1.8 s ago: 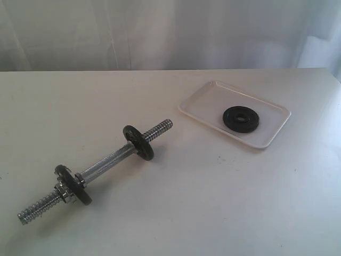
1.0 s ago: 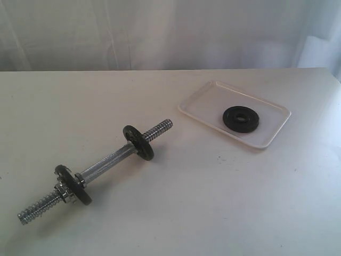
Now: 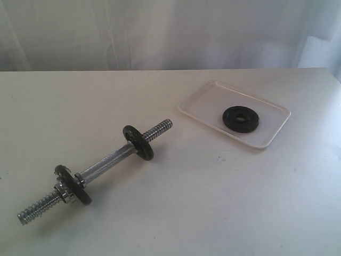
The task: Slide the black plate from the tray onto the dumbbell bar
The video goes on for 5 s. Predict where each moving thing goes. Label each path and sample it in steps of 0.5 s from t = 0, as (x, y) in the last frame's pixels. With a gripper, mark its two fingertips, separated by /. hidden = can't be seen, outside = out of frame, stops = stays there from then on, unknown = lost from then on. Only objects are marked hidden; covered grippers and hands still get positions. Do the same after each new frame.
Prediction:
chrome dumbbell bar with plates: (101, 167) (101, 167) (101, 167) (101, 167) (101, 167) (101, 167) (101, 167) (101, 167) (100, 161) (103, 156) (125, 150)
robot's left gripper: outside outside outside (87, 113)/(88, 113) (116, 153)/(117, 154) (103, 152)/(127, 176) (106, 155)/(129, 179) (110, 151)/(134, 176) (127, 155)/(136, 165) (129, 153)/(135, 164) (156, 149)/(159, 161)

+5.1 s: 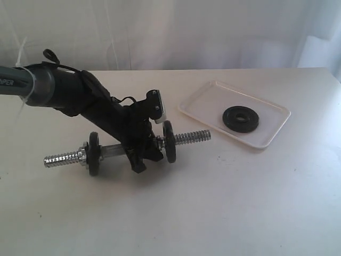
chrome dumbbell bar with plates: (130, 148) (135, 144) (134, 148) stops
robot's left gripper: (159, 146)/(162, 158) (164, 141)/(167, 153) (161, 151)/(164, 163) (160, 152)/(163, 164) (160, 152)/(163, 164) (160, 152)/(163, 164) (160, 152)/(163, 164) (160, 151)/(163, 164) (160, 150)/(163, 162) stops
robot's right gripper: outside outside outside outside outside outside outside (272, 69)/(272, 69) (234, 109)/(251, 105) (221, 115)/(260, 109) (220, 117)/(258, 112)

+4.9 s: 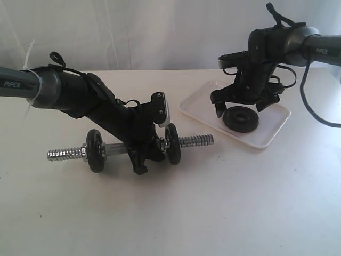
black weight plate: (241, 119) (241, 119) (241, 119) (242, 119) (242, 119) (237, 118) (228, 116) (226, 112) (228, 106) (228, 101) (226, 97)
chrome dumbbell bar with plates: (132, 148) (132, 148) (132, 148) (132, 148) (132, 148) (132, 148) (132, 147) (133, 141) (135, 131) (138, 123) (144, 122)
robot's left gripper: (160, 148)/(163, 160) (160, 148)/(163, 160) (160, 148)/(163, 160) (160, 148)/(163, 160) (160, 148)/(163, 160) (160, 148)/(163, 160) (160, 147)/(163, 160) (163, 139)/(167, 151) (168, 127)/(172, 139) (163, 114)/(168, 125) (173, 113)/(177, 125)
robot's right gripper: (220, 115)/(258, 110) (223, 124)/(261, 120) (223, 122)/(261, 119) (223, 122)/(260, 120) (225, 123)/(259, 121) (213, 117)/(246, 119) (211, 109)/(237, 119) (219, 94)/(234, 110) (219, 91)/(233, 108) (218, 88)/(232, 106) (216, 87)/(230, 106)

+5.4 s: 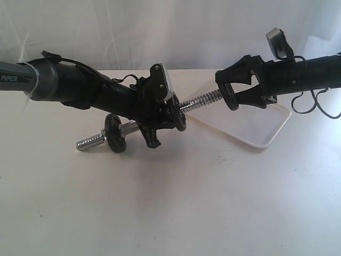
black weight plate: (227, 92) (224, 95) (223, 92) (221, 92) (220, 92) (224, 98) (226, 100) (227, 97) (227, 102) (224, 102) (223, 100)
robot's left gripper: (174, 113)/(178, 125) (173, 112)/(178, 124) (173, 112)/(177, 124) (172, 112)/(176, 124) (173, 112)/(177, 124) (173, 112)/(178, 124) (174, 112)/(179, 124) (177, 115)/(181, 126) (178, 119)/(182, 130) (181, 119)/(184, 131) (181, 117)/(185, 128)
robot's right gripper: (217, 79)/(231, 98) (211, 83)/(227, 101) (208, 82)/(225, 99) (207, 82)/(224, 99) (205, 82)/(222, 98) (212, 87)/(229, 104) (213, 90)/(230, 106) (214, 82)/(231, 99) (214, 92)/(231, 109) (210, 94)/(227, 112) (208, 91)/(226, 109)

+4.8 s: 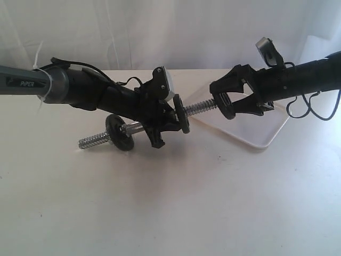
black weight plate: (223, 101) (224, 100) (225, 99) (225, 103) (204, 78) (201, 81) (197, 90) (198, 106) (199, 122) (199, 131) (199, 131)
chrome dumbbell bar with plates: (151, 123) (152, 121) (153, 119) (153, 120) (147, 92) (147, 90) (151, 99) (153, 113) (156, 126) (157, 134) (157, 134)
robot's left gripper: (181, 117)/(185, 128) (184, 114)/(188, 125) (184, 114)/(188, 125) (183, 117)/(185, 129) (174, 77)/(175, 92) (175, 77)/(176, 92) (178, 85)/(179, 100) (178, 91)/(180, 105) (181, 106)/(183, 119) (181, 131)/(184, 142) (181, 131)/(184, 143)
robot's right gripper: (208, 92)/(226, 109) (209, 88)/(227, 107) (209, 88)/(227, 107) (209, 92)/(228, 110) (195, 67)/(207, 92) (190, 72)/(202, 96) (186, 77)/(199, 99) (187, 94)/(205, 110) (201, 109)/(224, 113) (220, 110)/(236, 109) (257, 118)/(257, 118)

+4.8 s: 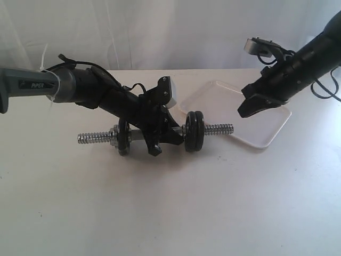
robot's left gripper: (181, 131)/(184, 142) (181, 132)/(183, 143) (181, 132)/(183, 143) (181, 133)/(183, 144) (180, 133)/(183, 144) (182, 94)/(190, 120) (184, 74)/(193, 101) (161, 79)/(161, 80) (5, 108)/(7, 109) outside outside
robot's right gripper: (240, 115)/(241, 115) (278, 124)/(279, 124) (311, 139)/(312, 139) outside outside outside outside outside outside stops

